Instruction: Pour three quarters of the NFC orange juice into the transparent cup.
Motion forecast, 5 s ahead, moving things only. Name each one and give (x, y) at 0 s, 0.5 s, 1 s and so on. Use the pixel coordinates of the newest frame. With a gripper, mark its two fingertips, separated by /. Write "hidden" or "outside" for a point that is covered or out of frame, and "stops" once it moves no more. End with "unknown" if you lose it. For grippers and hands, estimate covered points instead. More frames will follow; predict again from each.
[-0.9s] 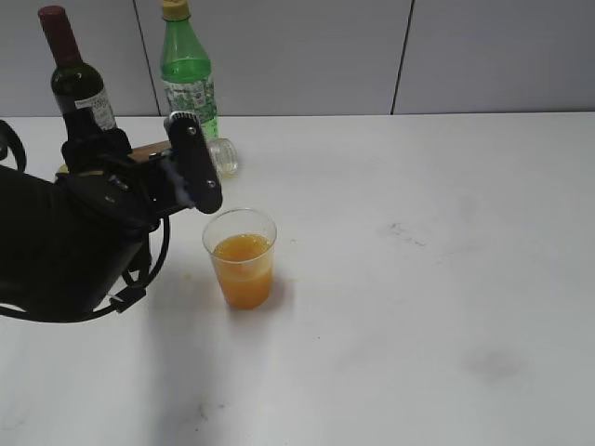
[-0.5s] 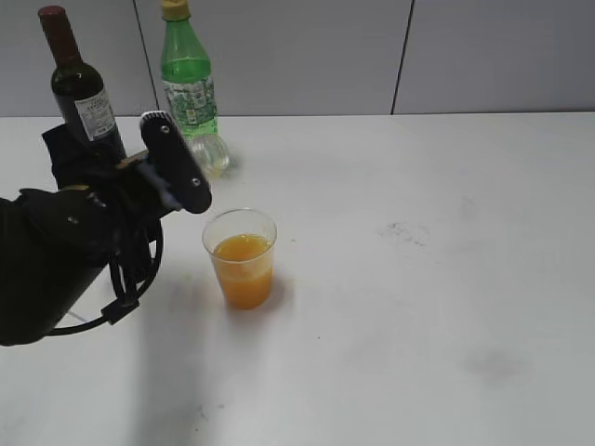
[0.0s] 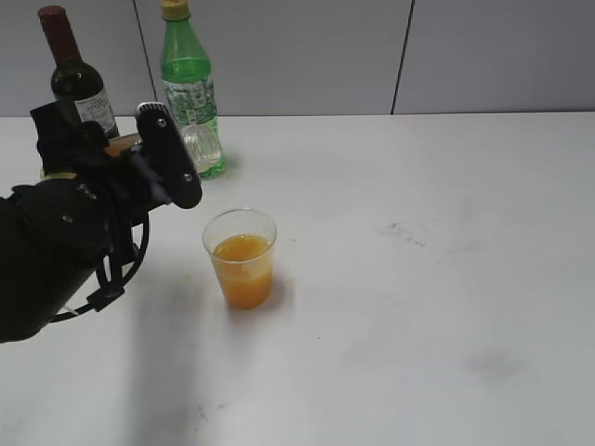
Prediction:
NFC orange juice bottle: (117, 161) (113, 158) (113, 155) (127, 137) (152, 109) (165, 102) (218, 82) (255, 89) (270, 120) (271, 128) (272, 133)
robot's left gripper: (119, 158)/(137, 203) (113, 153)/(129, 199) (113, 152)/(128, 198) (127, 138)/(152, 180) (159, 123)/(195, 151) (185, 118)/(219, 139) (248, 96)/(276, 115) (287, 110)/(314, 126) (292, 148)/(318, 163) (292, 148)/(322, 165) (292, 145)/(324, 162)

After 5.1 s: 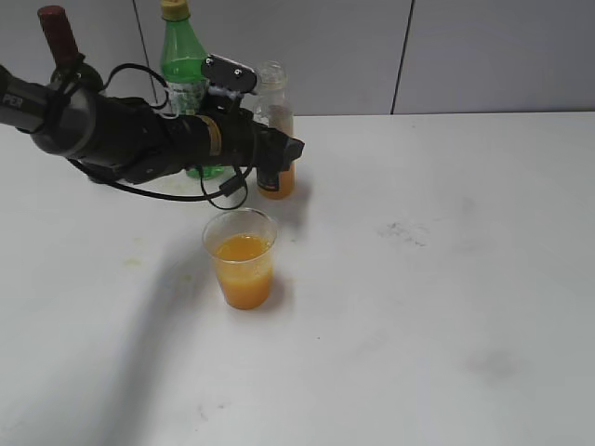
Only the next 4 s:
robot's left gripper: (292, 145)/(324, 162) (289, 81)/(324, 99) outside outside outside outside outside outside outside

